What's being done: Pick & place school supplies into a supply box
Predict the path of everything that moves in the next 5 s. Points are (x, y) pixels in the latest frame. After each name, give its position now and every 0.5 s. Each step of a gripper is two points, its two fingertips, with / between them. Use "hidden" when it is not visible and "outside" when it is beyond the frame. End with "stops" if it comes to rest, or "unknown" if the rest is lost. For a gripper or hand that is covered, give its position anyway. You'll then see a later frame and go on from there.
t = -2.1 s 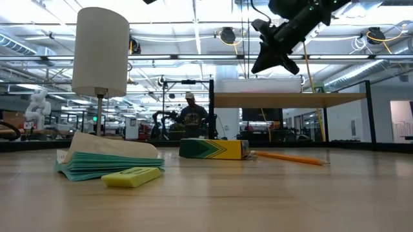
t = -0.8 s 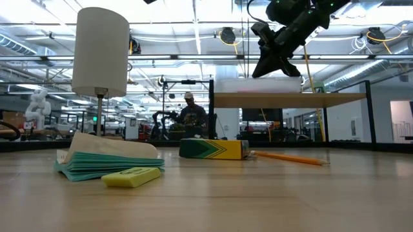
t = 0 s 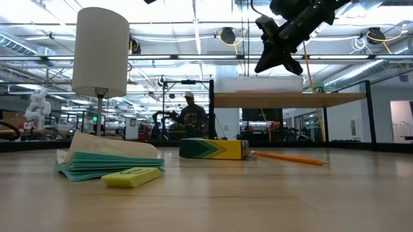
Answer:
orange pencil: (290, 158) (290, 158) (290, 158) (290, 158) (290, 158) (290, 158) (290, 158) (291, 158) (293, 158) (297, 156) (297, 152)
robot's right gripper: (258, 70)/(258, 70) (273, 47)/(273, 47) (295, 15)/(295, 15) (305, 38)/(306, 40) (286, 81)/(301, 91) (289, 117)/(309, 126) (299, 151)/(317, 152) (293, 152)/(311, 153) (314, 162)/(322, 162) (313, 155)/(314, 155) (314, 145)/(315, 145)

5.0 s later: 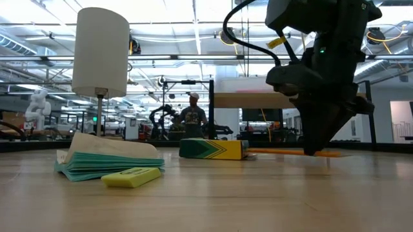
orange pencil: (297, 152) (296, 131) (291, 92) (297, 60) (295, 31) (284, 15) (274, 15) (267, 41) (261, 67) (260, 79) hidden
robot's right gripper: (314, 145)/(315, 145) (315, 125)/(316, 125) (310, 85)/(311, 85) (315, 54)/(316, 56) (312, 25)/(313, 26) (297, 7)/(297, 8) (288, 10)/(289, 11) (277, 38)/(277, 39) (276, 67)/(276, 67) (277, 73)/(277, 73) (282, 82)/(282, 83)

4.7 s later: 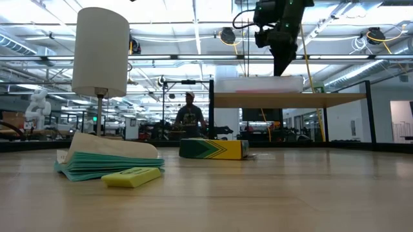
robot's left gripper: outside outside outside outside outside outside outside outside (50, 41)/(58, 17) (19, 124)/(26, 116) (89, 121)/(110, 104)
robot's right gripper: (278, 76)/(278, 76) (281, 83)/(282, 83) (280, 74)/(282, 75) (288, 30)/(292, 36) outside outside outside outside outside outside outside

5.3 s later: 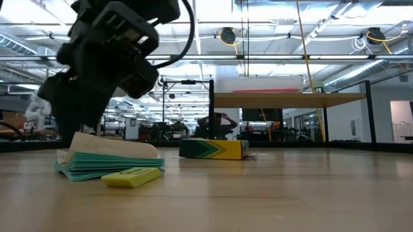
teal sticky note pad: (108, 159) (108, 159) (110, 158) (110, 157) (104, 155) (101, 148) (102, 124) (121, 88) (134, 86) (141, 86) (148, 85)
yellow eraser: (131, 177) (131, 177) (132, 177) (131, 178) (126, 182) (123, 185) stops
robot's left gripper: (67, 140)/(88, 125) (68, 144)/(81, 133) (61, 167)/(72, 161) (61, 168)/(64, 165) (60, 165)/(60, 164) (67, 137)/(67, 137) (70, 114)/(70, 114) (103, 76)/(103, 76) (111, 79)/(111, 79) (119, 81)/(119, 81) (122, 81)/(122, 81)
robot's right gripper: outside outside outside outside outside outside outside/(255, 9) outside/(239, 19) (171, 3)/(184, 50) (171, 33)/(185, 71) (169, 43)/(184, 82)

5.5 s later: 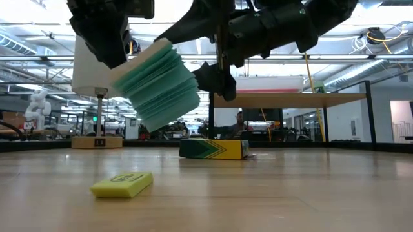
teal sticky note pad: (156, 84) (161, 83) (166, 82) (170, 81) (171, 74) (199, 28) hidden hidden (266, 25) (273, 56) (274, 67)
robot's left gripper: (127, 79)/(127, 79) (136, 75)/(136, 75) (136, 75)/(136, 75) (138, 75)/(138, 75) (126, 80)/(129, 71) (94, 56)/(98, 35) (108, 57)/(111, 45) (123, 63)/(126, 57) (126, 69)/(132, 62) (127, 70)/(134, 63) (135, 69)/(143, 62)
robot's right gripper: (167, 43)/(179, 80) (170, 52)/(180, 82) (173, 59)/(180, 79) (176, 65)/(178, 72) (176, 67)/(177, 69) (199, 16)/(199, 19) outside outside (265, 27)/(265, 28) (274, 56)/(275, 57) (273, 69)/(274, 70)

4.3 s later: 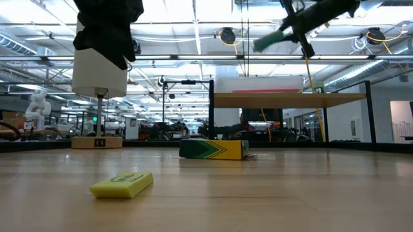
teal sticky note pad: (270, 41) (274, 65) (274, 71) (274, 77) (274, 83) stops
robot's left gripper: (126, 69)/(134, 62) (134, 69)/(142, 61) (135, 69)/(143, 62) (135, 69)/(143, 62) (135, 69)/(143, 62) (136, 69)/(144, 62) (132, 75)/(140, 68) (114, 97)/(128, 89) (25, 89)/(65, 72) (67, 68)/(113, 52) (82, 136)/(154, 123)
robot's right gripper: (267, 40)/(268, 41) (274, 67)/(275, 68) (275, 72)/(276, 73) (274, 73)/(278, 77) (276, 68)/(285, 76) (283, 60)/(292, 69) (282, 35)/(290, 47) (292, 17)/(301, 32) (298, 3)/(307, 20) outside/(309, 17) outside/(305, 7)

